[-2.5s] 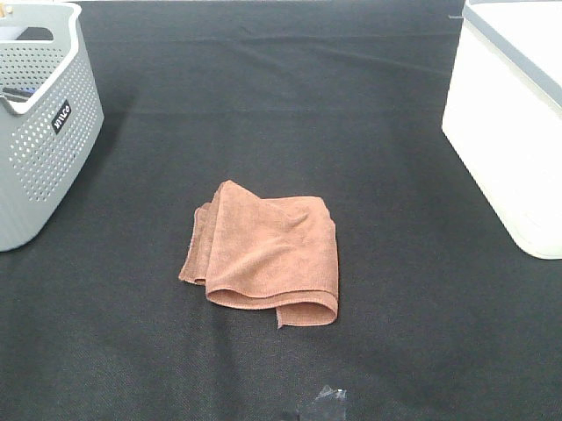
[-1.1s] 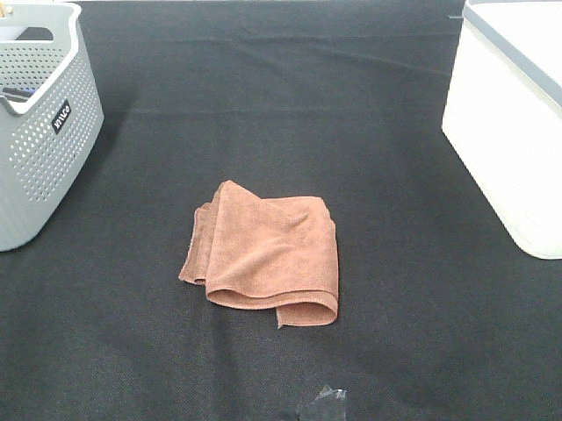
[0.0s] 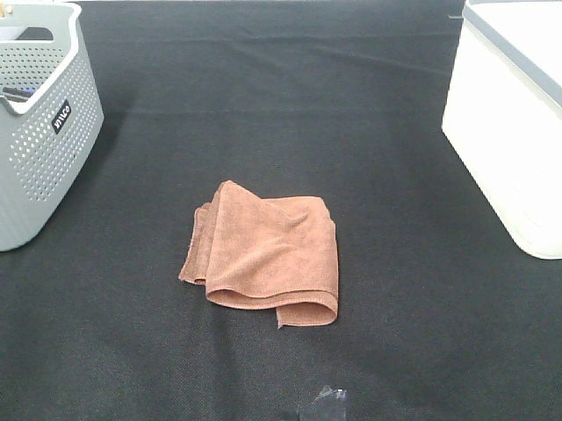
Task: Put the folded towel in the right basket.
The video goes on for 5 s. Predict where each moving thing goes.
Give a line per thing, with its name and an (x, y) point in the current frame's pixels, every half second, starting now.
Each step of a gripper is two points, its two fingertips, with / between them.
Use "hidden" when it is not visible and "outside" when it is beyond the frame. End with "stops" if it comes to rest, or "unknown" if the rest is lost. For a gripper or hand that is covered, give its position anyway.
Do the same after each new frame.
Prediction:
folded orange towel: (264, 253) (264, 253) (264, 253) (264, 253) (264, 253) (264, 253) (264, 253) (261, 255) (251, 259) (242, 263) (247, 229)
black robot gripper: outside outside outside outside outside (406, 163)/(486, 200) (346, 199)/(418, 225) (290, 226)/(356, 245) (244, 235)/(306, 257) (212, 246)/(260, 266) (238, 225)/(247, 227)

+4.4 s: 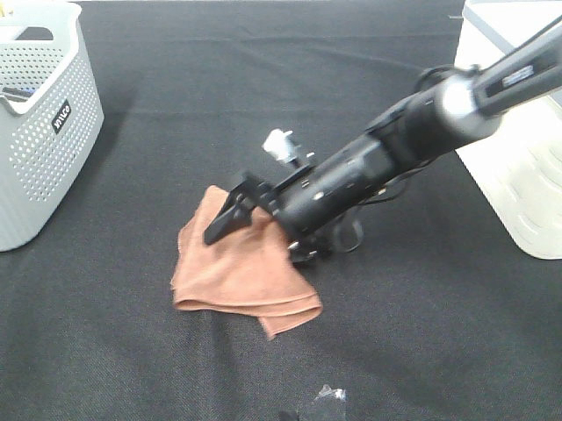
folded orange towel: (243, 262) (239, 256) (275, 119) hidden hidden (555, 58) hidden hidden hidden hidden hidden
black robot gripper: (207, 241)/(266, 267) (232, 254)/(241, 255) (263, 110)/(270, 112) outside outside outside outside outside outside outside outside

